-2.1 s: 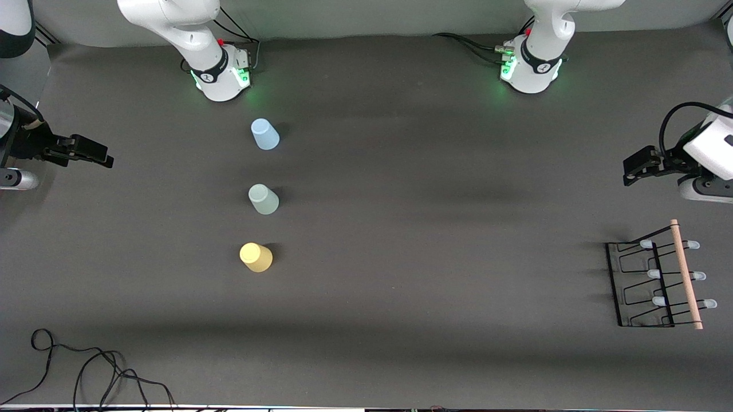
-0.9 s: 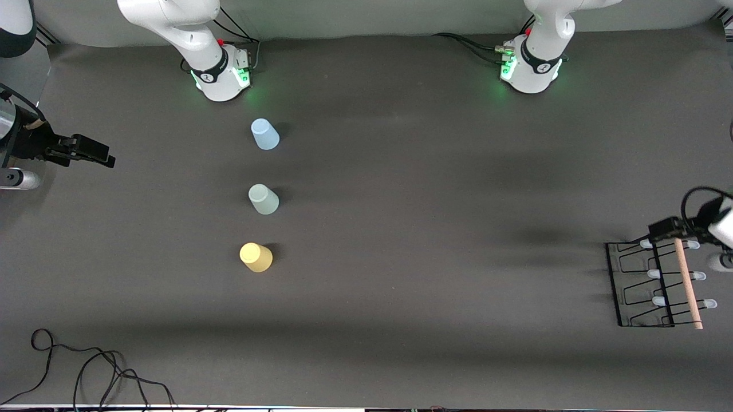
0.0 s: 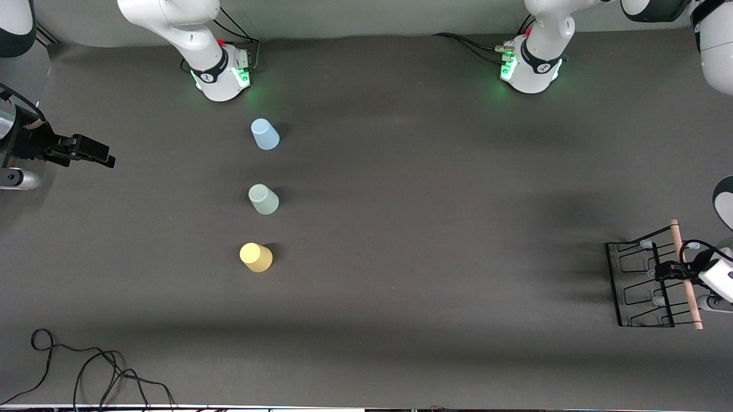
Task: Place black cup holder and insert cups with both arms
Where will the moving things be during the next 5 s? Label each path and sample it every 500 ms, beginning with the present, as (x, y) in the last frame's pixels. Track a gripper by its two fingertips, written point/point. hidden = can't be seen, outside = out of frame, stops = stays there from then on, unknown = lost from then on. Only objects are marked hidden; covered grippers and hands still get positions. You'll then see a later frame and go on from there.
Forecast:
black wire cup holder with wooden handle: (654, 278) (646, 279) (606, 274) (538, 243) (453, 197) (413, 185) (402, 186) (390, 188) (385, 192) stops
robot's left gripper: (658, 277)/(691, 280) (672, 280)/(679, 281) (641, 282)/(648, 283) (561, 242)/(569, 243) (444, 184)/(451, 184) (410, 181)/(416, 180) (399, 177)/(404, 176) (386, 179)/(391, 178) (381, 185)/(387, 184) (371, 189)/(393, 187) (429, 212)/(468, 207)
robot's right gripper: (71, 162)/(112, 163) (71, 162)/(112, 163) (71, 162)/(112, 163) (70, 162)/(111, 163) (70, 162)/(110, 163) (70, 162)/(110, 163) (69, 162)/(110, 163) (69, 162)/(109, 163) (68, 162)/(109, 163) (69, 162)/(109, 163) (105, 167)/(143, 167)

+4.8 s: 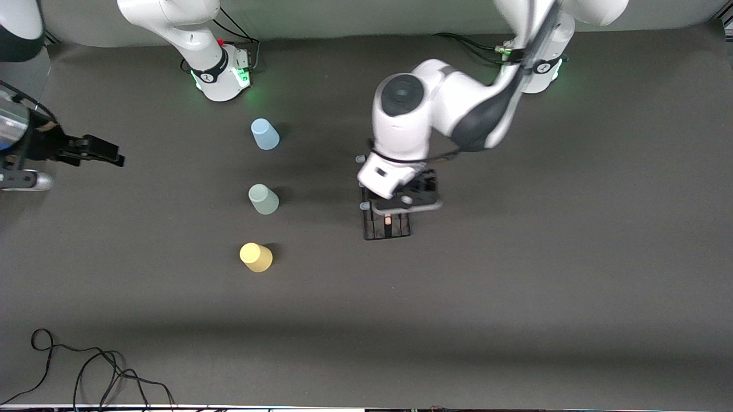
pale green cup: (263, 199) (263, 199) (263, 199) (263, 199) (263, 199) (263, 199) (263, 199) (260, 192) (265, 184) (305, 174) (344, 164)
robot's left gripper: (383, 203)/(420, 199) (520, 208)/(565, 207) (614, 197)/(662, 200) (644, 187)/(693, 190) (631, 192)/(679, 197) (632, 193)/(681, 197) (628, 193)/(677, 197) stops
robot's right gripper: (82, 162)/(122, 162) (146, 181)/(182, 183) (212, 195)/(244, 196) (225, 200)/(254, 201) (236, 200)/(264, 202) (239, 200)/(266, 202) (248, 196)/(275, 198) (252, 198)/(272, 199) (245, 174)/(267, 176) (306, 152)/(329, 157) (341, 153)/(362, 159)

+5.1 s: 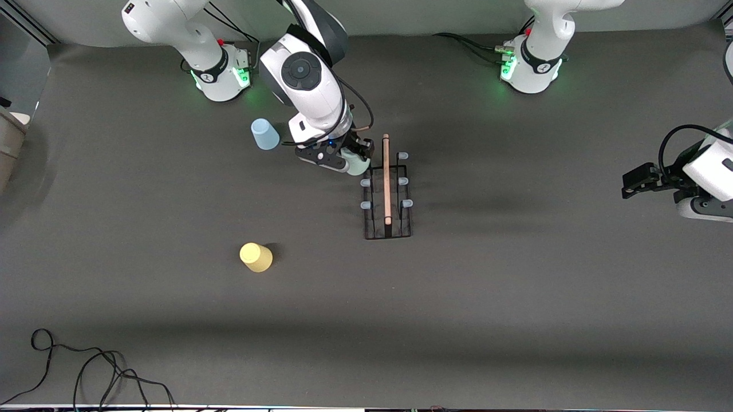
yellow cup: (255, 257) (255, 257) (255, 257) (255, 257) (255, 257) (255, 257) (255, 257) (255, 257) (263, 250) (288, 226) (313, 202)
robot's right gripper: (343, 151)/(364, 158) (347, 148)/(369, 154) (347, 149)/(371, 156) (328, 159)/(359, 169) (260, 206)/(292, 212) (232, 243)/(261, 247) (235, 250)/(264, 254) (237, 252)/(265, 255) (242, 254)/(262, 257) (237, 226)/(260, 229) (289, 191)/(313, 195)

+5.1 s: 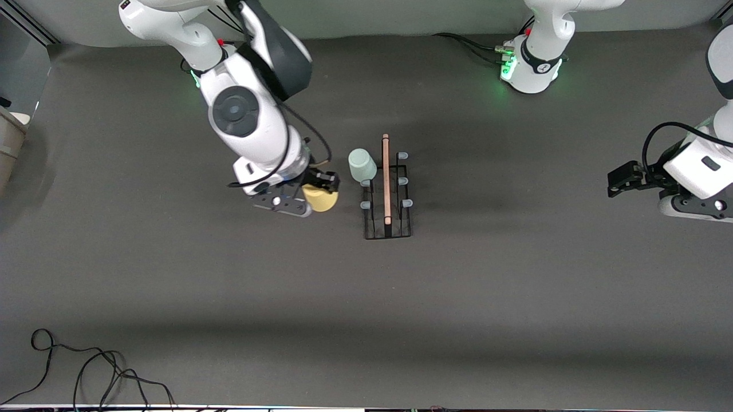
yellow cup: (320, 196) (337, 201) (355, 206) (367, 209) stops
robot's left gripper: (612, 193)/(660, 198) (614, 191)/(662, 195) (621, 191)/(669, 195) (629, 188)/(680, 191) (637, 185)/(688, 187) (633, 186)/(684, 189) stops
robot's right gripper: (304, 185)/(328, 190) (344, 191)/(367, 198) (354, 198)/(376, 206) (355, 200)/(377, 208) (351, 201)/(380, 211) (334, 197)/(366, 209) (216, 170)/(255, 177) (93, 157)/(134, 160) (90, 180)/(133, 183) (82, 179)/(124, 180) (75, 177)/(117, 176)

